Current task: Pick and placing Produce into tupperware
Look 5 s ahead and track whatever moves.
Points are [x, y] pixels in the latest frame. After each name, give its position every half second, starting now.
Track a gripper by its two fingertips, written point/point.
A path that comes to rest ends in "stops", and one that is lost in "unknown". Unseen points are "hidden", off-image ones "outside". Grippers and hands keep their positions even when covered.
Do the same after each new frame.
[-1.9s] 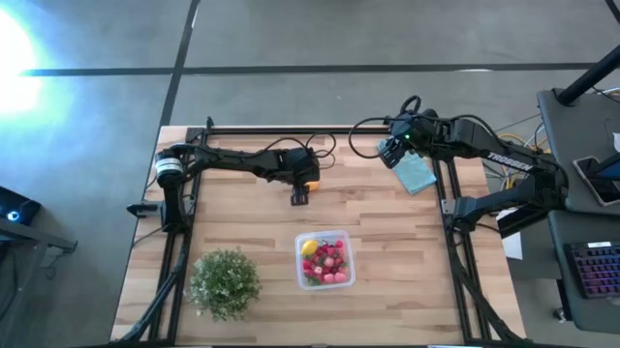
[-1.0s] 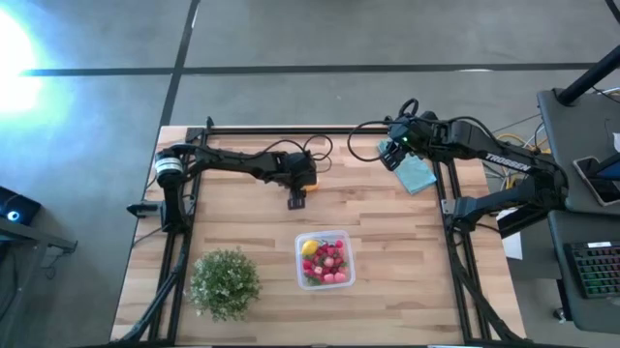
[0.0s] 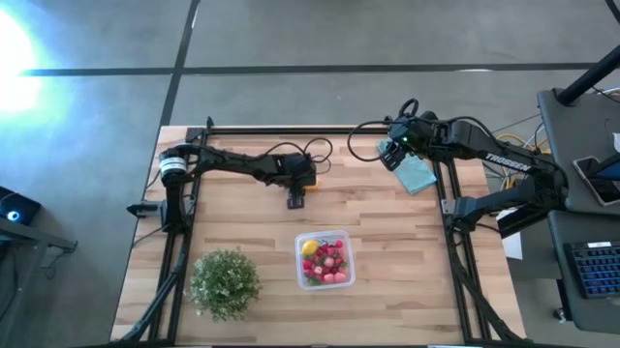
yellow toy banana: [305, 186] [312, 214] [319, 243] [321, 262] stops
robot's left gripper: [305, 180]/[305, 188] [317, 180]/[318, 188] [320, 238]/[320, 248] [319, 250]/[321, 261] [314, 232]/[317, 247] [275, 181]/[279, 195] [243, 172]/[244, 187] [223, 171]/[222, 183] [229, 172]/[230, 185] [240, 181]/[238, 193] [237, 179]/[234, 192]
robot's right gripper: [388, 143]/[400, 133] [389, 143]/[400, 133] [393, 154]/[404, 143] [393, 155]/[403, 144] [392, 155]/[403, 144] [397, 166]/[403, 152] [427, 161]/[432, 149] [433, 180]/[433, 168] [417, 192]/[414, 178] [411, 194]/[407, 181] [420, 206]/[412, 192]

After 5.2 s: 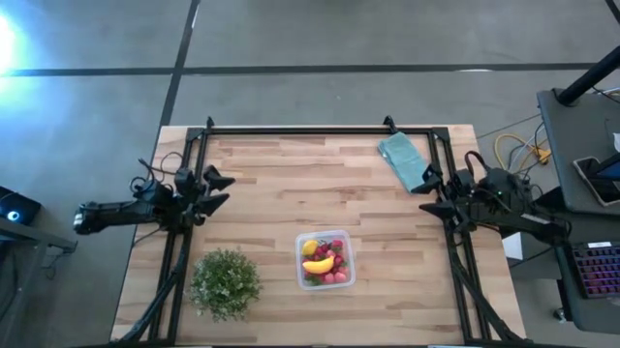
robot's left gripper: [238, 182]/[234, 195] [244, 185]/[243, 197] stops
robot's right gripper: [418, 206]/[411, 192] [410, 204]/[405, 191] [403, 206]/[397, 194] [408, 222]/[399, 211] [400, 225]/[393, 213] [397, 227]/[391, 215] [391, 220]/[388, 207] stops

